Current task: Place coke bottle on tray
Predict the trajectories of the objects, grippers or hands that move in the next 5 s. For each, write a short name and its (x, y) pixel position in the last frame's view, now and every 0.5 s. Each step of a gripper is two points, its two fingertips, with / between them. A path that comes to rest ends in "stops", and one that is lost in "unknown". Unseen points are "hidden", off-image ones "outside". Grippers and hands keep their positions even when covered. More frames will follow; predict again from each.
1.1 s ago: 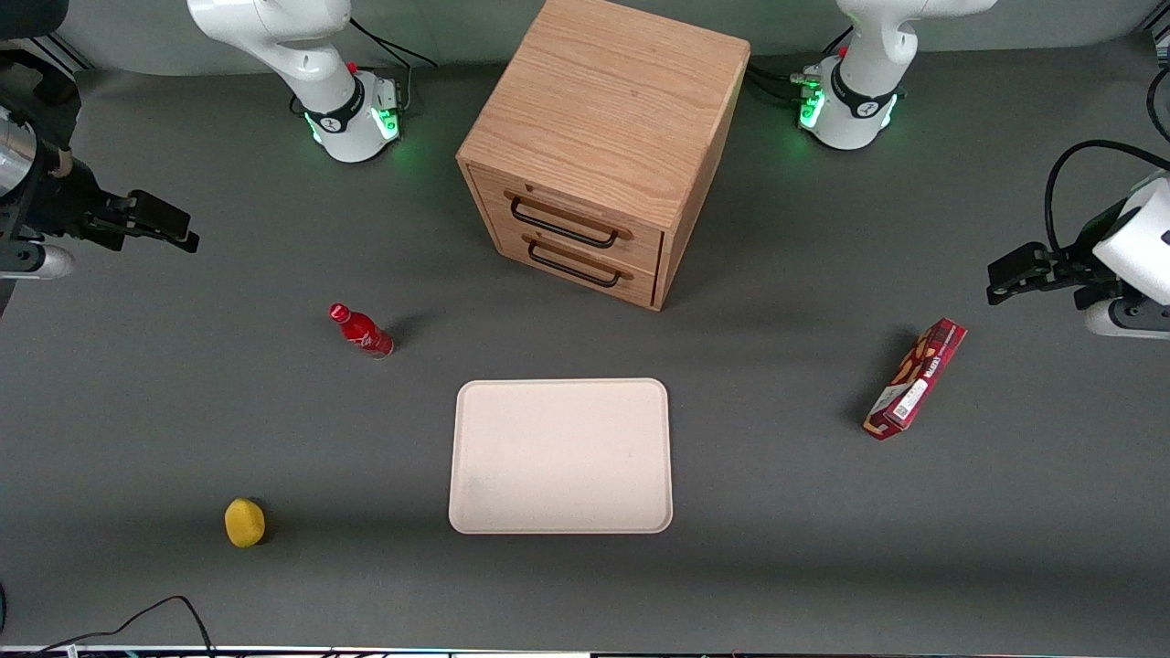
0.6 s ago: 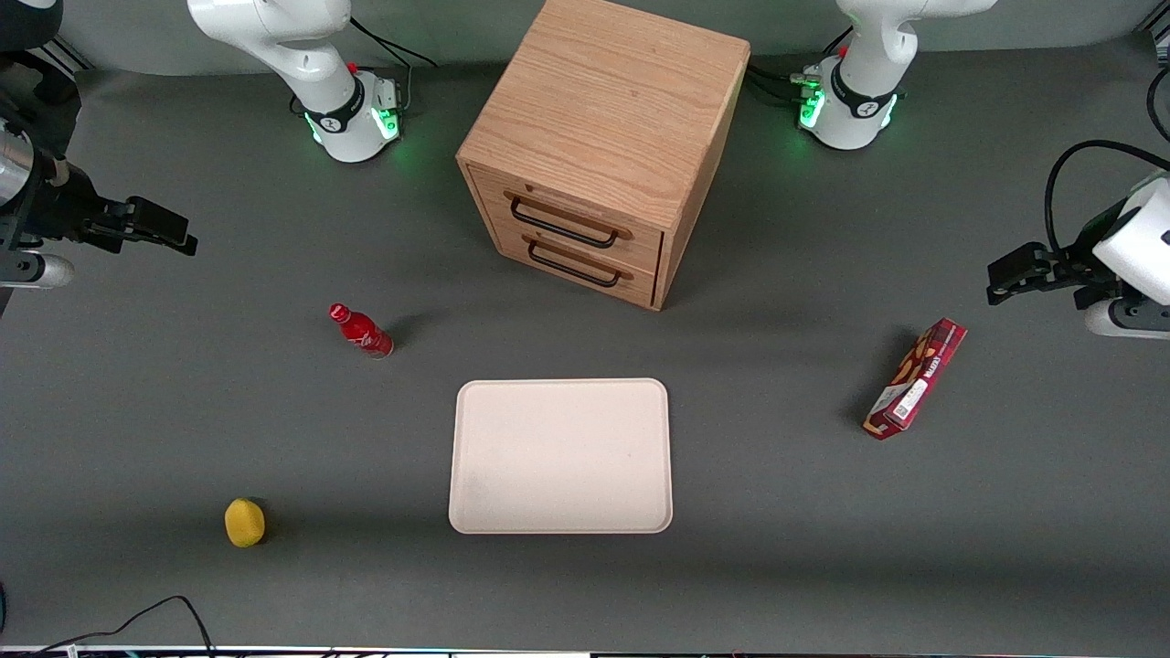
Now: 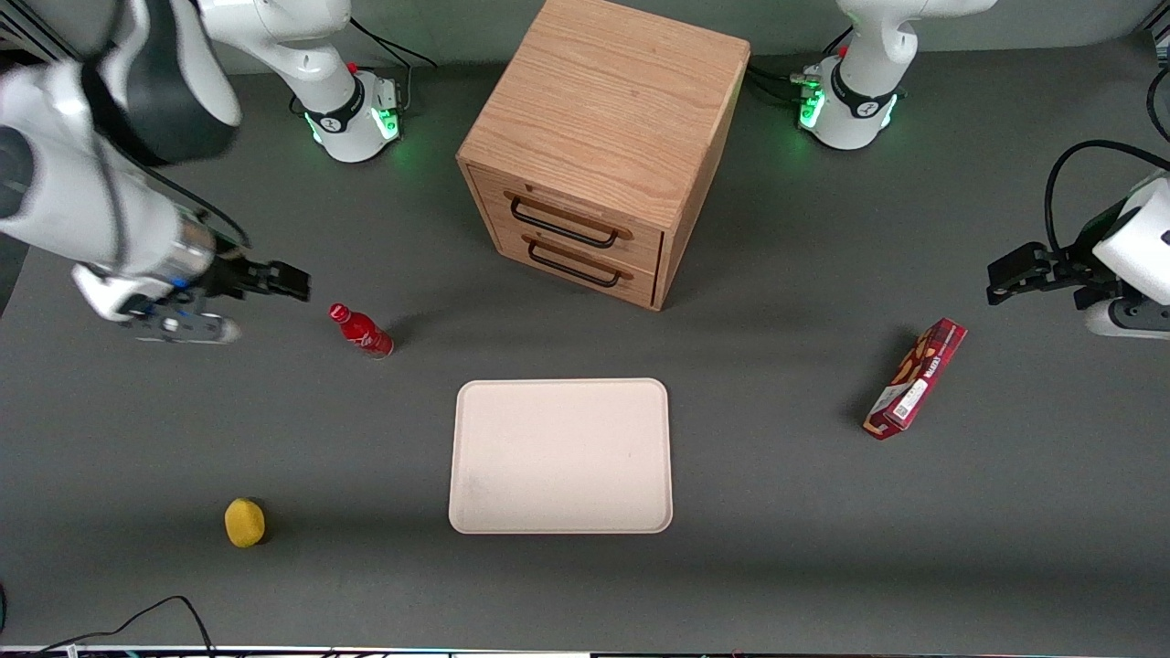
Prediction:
red coke bottle: (362, 331) (362, 331) (362, 331) (342, 331) (320, 331) (364, 378) (416, 431) (467, 483) stops
gripper: (250, 295)/(309, 297) (311, 321)/(361, 323) (330, 316)/(363, 317) (341, 316)/(358, 317) (294, 309)/(314, 309) (278, 319)/(303, 320) (412, 440)/(431, 448) (445, 466)/(461, 475) (447, 466)/(463, 474) (404, 451)/(453, 473) (190, 292)/(266, 305)

